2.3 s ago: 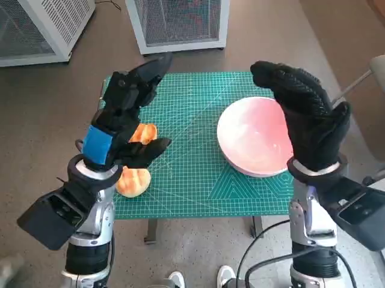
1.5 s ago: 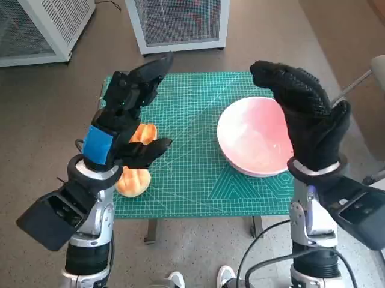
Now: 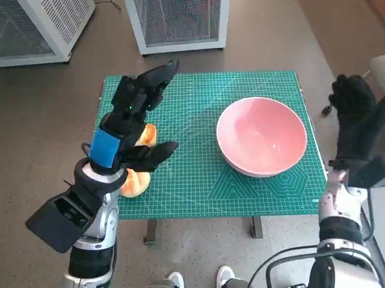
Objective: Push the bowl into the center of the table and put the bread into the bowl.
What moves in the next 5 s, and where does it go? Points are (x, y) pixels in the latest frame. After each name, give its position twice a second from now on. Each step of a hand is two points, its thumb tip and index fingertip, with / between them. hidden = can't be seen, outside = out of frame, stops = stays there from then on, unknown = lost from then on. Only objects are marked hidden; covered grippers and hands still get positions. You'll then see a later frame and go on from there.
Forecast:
pink bowl: (262, 137) (262, 137) (251, 138) (235, 141) (223, 144) (214, 147) (211, 148) stops
hand on the left: (177, 145)/(177, 62) (174, 145)/(174, 62) (169, 146)/(168, 64) (162, 149)/(160, 68) (153, 152)/(148, 72) (146, 151)/(138, 74) (146, 151)/(139, 75) (145, 149)/(135, 73) (141, 146)/(130, 71) (132, 135)/(122, 64) (132, 137)/(129, 71)
hand on the right: (384, 100)/(355, 77) (371, 105)/(339, 93) (343, 108)/(314, 100) (314, 106)/(286, 101) (301, 100)/(273, 96) (288, 94)/(260, 91) (288, 88)/(260, 87) (305, 76)/(264, 67) (335, 60)/(270, 38) (352, 88)/(266, 56) (354, 100)/(260, 66)

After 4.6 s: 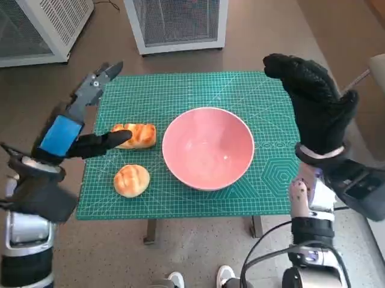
long ridged bread: (135, 135) (135, 135) (135, 135) (135, 135) (135, 135) (134, 135) (133, 130) (136, 114) (161, 109) (193, 130) (202, 147)
hand on the left: (131, 134)/(122, 64) (133, 137)/(130, 73) (133, 141)/(141, 84) (136, 146)/(147, 100) (139, 152)/(150, 115) (138, 150)/(149, 120) (136, 143)/(146, 117) (137, 127)/(150, 98) (155, 124)/(177, 93) (181, 143)/(211, 117) (186, 154)/(219, 124)
hand on the right: (354, 92)/(266, 59) (354, 101)/(259, 67) (355, 105)/(259, 70) (354, 107)/(259, 72) (354, 108)/(259, 72) (354, 110)/(260, 74) (355, 112)/(260, 76) (357, 113)/(260, 77) (356, 114)/(260, 78) (355, 117)/(259, 81) (357, 119)/(261, 83)

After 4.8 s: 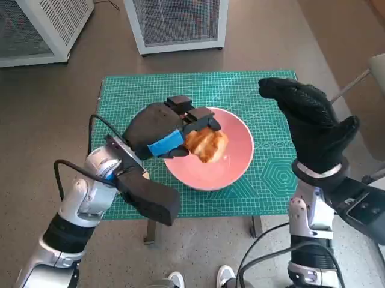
long ridged bread: (201, 141) (204, 158) stops
round bread bun: (132, 181) (132, 181) (132, 181) (132, 181) (132, 181) (132, 181) (132, 181) (132, 178) (130, 175) (128, 171) (128, 145)
hand on the left: (188, 152)/(219, 127) (184, 158)/(218, 119) (173, 162)/(202, 109) (134, 167)/(159, 103) (118, 196)/(141, 133) (122, 208)/(146, 148) (132, 204)/(151, 155) (137, 196)/(154, 159) (135, 192)/(151, 169) (133, 187)/(148, 166) (135, 162)/(149, 139)
hand on the right: (356, 118)/(260, 82) (357, 121)/(262, 83) (357, 124)/(262, 86) (357, 124)/(262, 86) (354, 121)/(260, 86) (356, 120)/(260, 86) (357, 119)/(260, 86) (356, 120)/(260, 87) (356, 122)/(259, 88) stops

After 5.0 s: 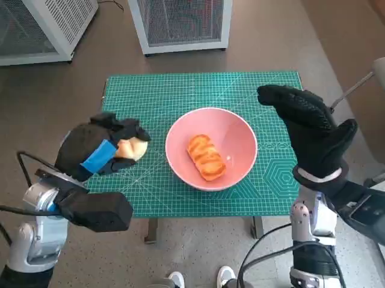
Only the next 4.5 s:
round bread bun: (128, 145) (172, 116) (215, 120) (219, 131) (227, 141) (229, 146) (225, 145) (220, 143) stops
hand on the left: (135, 162)/(149, 139) (175, 136)/(194, 113) (215, 139)/(236, 121) (218, 148)/(239, 132) (215, 153)/(241, 122) (211, 152)/(236, 103) (201, 139)/(212, 70) (188, 119)/(177, 31) (176, 122)/(173, 34) (170, 124)/(170, 36)
hand on the right: (354, 121)/(259, 90) (351, 121)/(257, 91) (354, 121)/(259, 91) (356, 125)/(262, 94) (354, 124)/(260, 94) (352, 121)/(258, 91) (356, 112)/(259, 80) (363, 99)/(263, 63) (358, 96)/(257, 59) (352, 94)/(253, 57)

